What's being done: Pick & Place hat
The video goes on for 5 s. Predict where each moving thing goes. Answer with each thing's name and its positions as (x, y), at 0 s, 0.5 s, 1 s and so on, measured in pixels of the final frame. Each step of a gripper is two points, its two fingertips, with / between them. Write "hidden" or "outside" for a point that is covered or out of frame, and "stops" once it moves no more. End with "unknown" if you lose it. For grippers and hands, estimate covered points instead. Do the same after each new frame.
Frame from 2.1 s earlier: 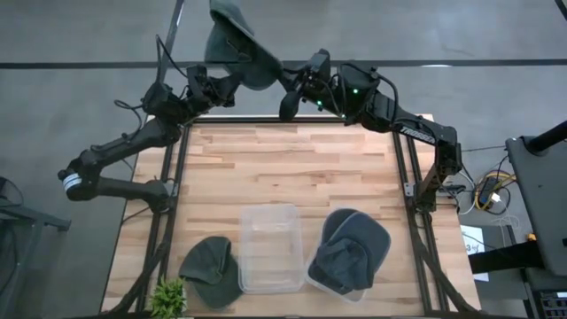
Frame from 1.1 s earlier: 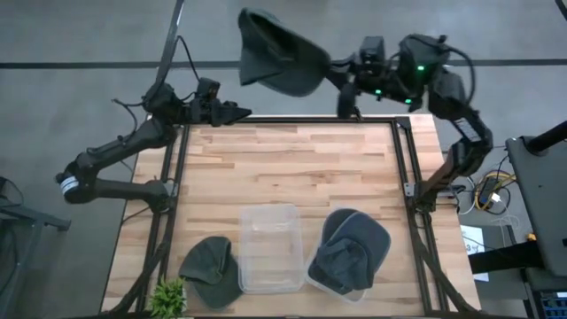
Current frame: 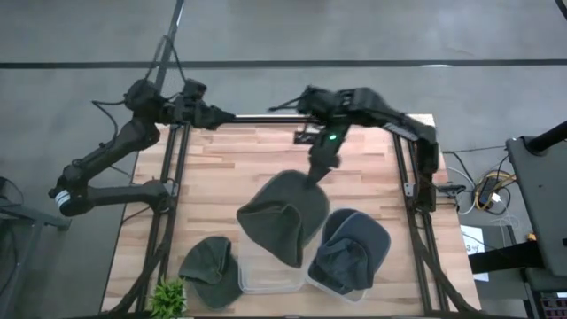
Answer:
dark green cap: (285, 215) (276, 222) (274, 211) (270, 202) (262, 194) (256, 168) (258, 150) (260, 147) (263, 158) (267, 192) (272, 217)
robot's left gripper: (234, 115)/(229, 113) (245, 145)/(242, 144) (256, 166)/(254, 166) (264, 177)/(264, 176) (255, 167)/(255, 167) (243, 145)/(243, 145) (239, 130)/(239, 130) (238, 130)/(238, 130) (236, 130)/(236, 130) (222, 118)/(222, 118) (221, 118)/(221, 118)
robot's right gripper: (308, 189)/(308, 189) (297, 194)/(297, 194) (294, 181)/(294, 181) (294, 180)/(294, 180) (287, 169)/(287, 169) (284, 125)/(285, 124) (283, 113)/(287, 110) (276, 121)/(279, 120) (278, 129)/(278, 129) (281, 160)/(281, 160) (285, 192)/(285, 192)

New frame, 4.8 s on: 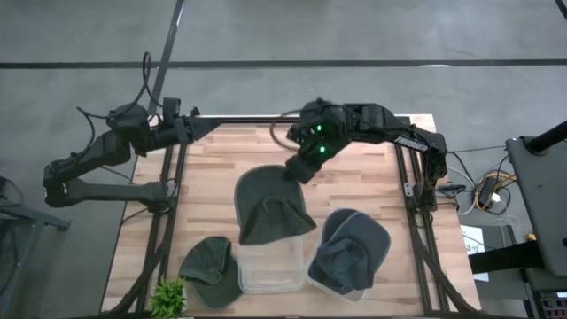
dark green cap: (272, 207) (272, 231) (272, 245) stops
robot's left gripper: (221, 119)/(221, 119) (221, 116)/(222, 116) (222, 115)/(222, 116) (222, 115)/(222, 115) (217, 163)/(220, 166) (211, 199)/(211, 204) (219, 220)/(218, 226) (225, 231)/(223, 236) (229, 240)/(226, 245) (234, 241)/(230, 247) (230, 247)/(228, 251)
robot's right gripper: (284, 181)/(284, 181) (277, 208)/(277, 208) (277, 223)/(278, 222) (274, 223)/(280, 219) (266, 201)/(267, 195) (268, 180)/(265, 172) (267, 179)/(264, 171) (265, 175)/(263, 167) (264, 173)/(263, 166) stops

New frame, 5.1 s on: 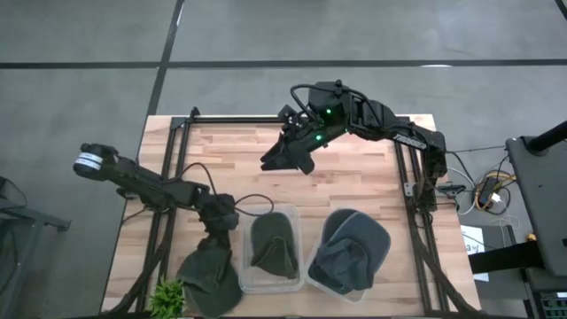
dark green cap: (210, 280) (210, 282) (209, 282) (208, 283) (208, 283) (207, 283) (205, 285) (206, 282) (203, 255) (211, 200) (199, 155)
robot's left gripper: (229, 248)/(228, 250) (222, 253)/(222, 253) (226, 246)/(225, 250) (231, 248)/(227, 255) (231, 252)/(226, 259) (233, 258)/(228, 265) (232, 262)/(232, 262) (225, 257)/(225, 257) (214, 232)/(214, 232) (207, 187)/(207, 187) (189, 130)/(189, 130)
robot's right gripper: (263, 169)/(262, 162) (262, 165)/(262, 158) (262, 165)/(262, 158) (262, 165)/(262, 159) (261, 164)/(261, 158) (261, 164)/(261, 158) (261, 164)/(261, 158) (261, 164)/(261, 158) (261, 165)/(260, 157) (258, 158)/(256, 147) (252, 133)/(252, 121)

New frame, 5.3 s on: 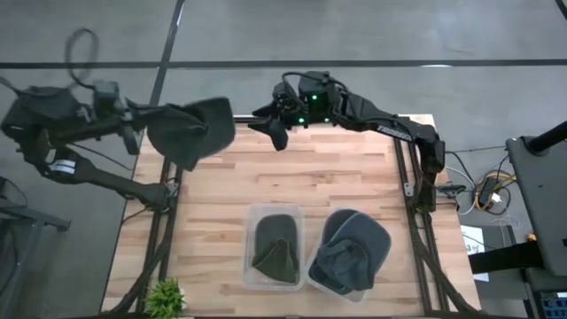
dark green cap: (190, 131) (193, 128) (202, 128) (210, 127) (240, 147) (268, 191) (277, 224) (275, 235) stops
robot's left gripper: (184, 114)/(184, 114) (189, 107)/(189, 107) (202, 111)/(202, 111) (200, 98)/(201, 99) (195, 91)/(201, 101) (192, 87)/(199, 97) (191, 86)/(198, 95) (191, 86)/(198, 95) (191, 86)/(198, 96) (198, 92)/(205, 101) (208, 108)/(215, 118)
robot's right gripper: (248, 127)/(252, 116) (240, 126)/(241, 118) (240, 115)/(241, 109) (241, 111)/(241, 111) (260, 122)/(260, 122) (297, 162)/(297, 162) (281, 205)/(281, 205) (276, 217)/(276, 217) (277, 216)/(278, 214) (278, 216)/(278, 208) (293, 173)/(295, 160)

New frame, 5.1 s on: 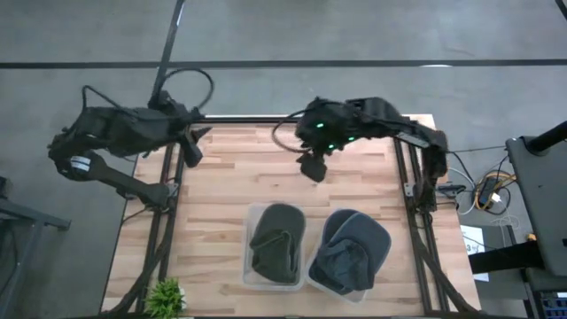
robot's left gripper: (205, 115)/(212, 125) (248, 150)/(249, 160) (219, 153)/(219, 162) (207, 155)/(208, 163) (212, 167)/(213, 176) (216, 171)/(216, 180) (219, 175)/(219, 183) (222, 179)/(223, 187) stops
robot's right gripper: (298, 163)/(301, 151) (306, 161)/(303, 145) (337, 170)/(333, 155) (360, 180)/(357, 165) (359, 195)/(356, 181) (359, 200)/(356, 187) stops

